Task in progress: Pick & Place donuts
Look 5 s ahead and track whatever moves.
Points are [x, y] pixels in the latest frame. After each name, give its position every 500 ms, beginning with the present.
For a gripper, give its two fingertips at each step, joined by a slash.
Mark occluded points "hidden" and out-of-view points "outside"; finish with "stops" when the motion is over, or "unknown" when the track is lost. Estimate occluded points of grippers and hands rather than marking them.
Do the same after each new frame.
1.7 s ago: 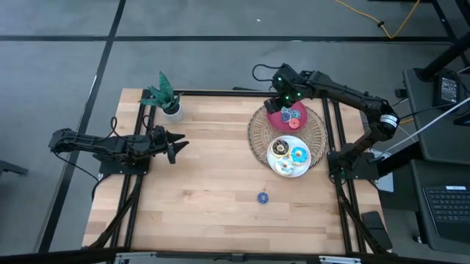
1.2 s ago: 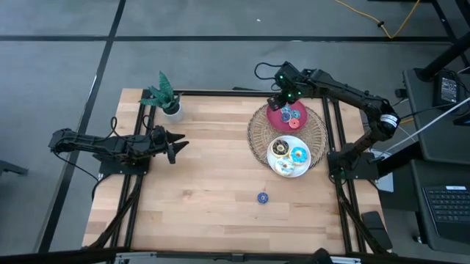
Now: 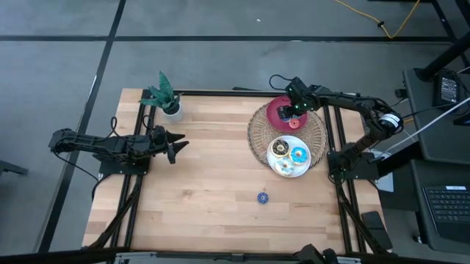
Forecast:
robot's right gripper: [285, 115]/[292, 113] [286, 116]/[291, 114] [287, 117]/[288, 117] [286, 115]/[287, 115] [284, 120]/[285, 120] [283, 122]/[286, 122] [282, 123]/[289, 120] [281, 124]/[290, 120] [282, 123]/[290, 117] [274, 137]/[279, 128] [271, 166]/[271, 154]

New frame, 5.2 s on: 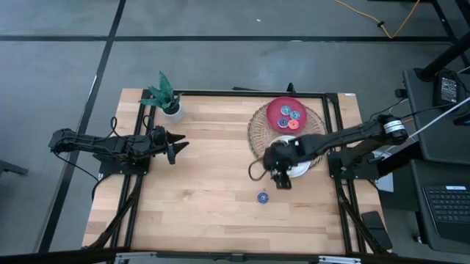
small dark blue donut: [263, 198] [263, 198] hidden hidden hidden hidden [249, 172] [246, 158] [245, 136] [251, 119] [260, 105]
robot's right gripper: [271, 177]/[270, 166] [274, 199]/[270, 187] [270, 204]/[266, 193] [268, 202]/[265, 193] [268, 200]/[266, 196] [263, 194]/[263, 192] [255, 180]/[254, 178] [251, 161]/[251, 159] [250, 140]/[251, 138] [255, 123]/[256, 122] [262, 109]/[264, 108]

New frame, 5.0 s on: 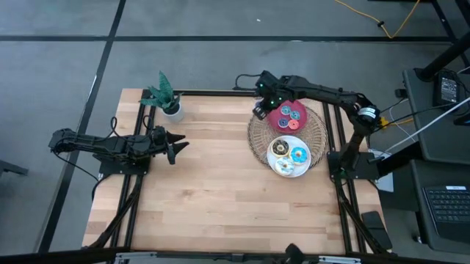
small dark blue donut: [260, 105] hidden hidden hidden hidden [275, 113] [275, 113] hidden [275, 113] stops
robot's right gripper: [262, 109]/[264, 108] [272, 103]/[273, 102] [275, 110]/[276, 110] [277, 115]/[279, 115] [274, 117]/[282, 114] [273, 115]/[281, 112] [269, 108]/[277, 103] [260, 117]/[266, 110] [242, 146]/[244, 136] [227, 175]/[227, 161] [238, 172]/[239, 158]

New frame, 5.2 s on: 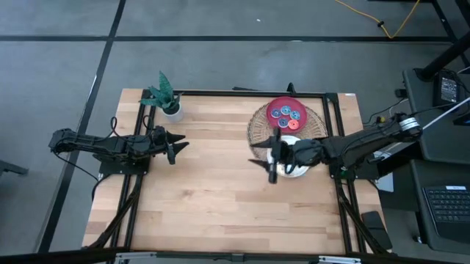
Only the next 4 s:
robot's right gripper: [247, 161]/[249, 148] [270, 147]/[273, 136] [282, 150]/[285, 140] [287, 145]/[290, 136] [288, 145]/[292, 136] [295, 138]/[298, 129] stops

